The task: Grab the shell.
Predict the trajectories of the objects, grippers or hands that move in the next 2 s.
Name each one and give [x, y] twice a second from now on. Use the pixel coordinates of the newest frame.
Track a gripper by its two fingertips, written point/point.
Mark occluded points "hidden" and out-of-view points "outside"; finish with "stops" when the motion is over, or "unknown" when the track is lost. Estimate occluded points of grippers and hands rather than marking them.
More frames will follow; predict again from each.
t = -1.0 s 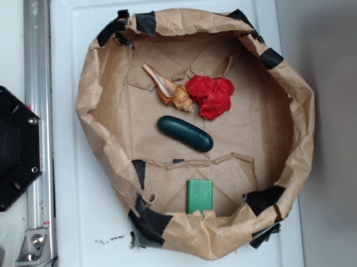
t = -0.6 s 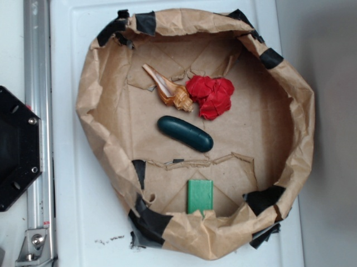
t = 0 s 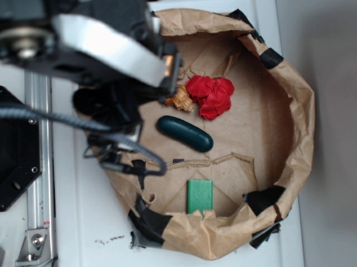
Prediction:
crumpled red paper: [211, 96] [212, 95] [216, 94] [219, 93] [223, 92]
dark green toy cucumber: [185, 133] [186, 133] [190, 133] [195, 133] [199, 133]
black robot gripper: [106, 120]/[134, 89] [147, 107]/[171, 80] [153, 106]/[174, 80] [158, 105]/[177, 79] [163, 103]/[180, 78]

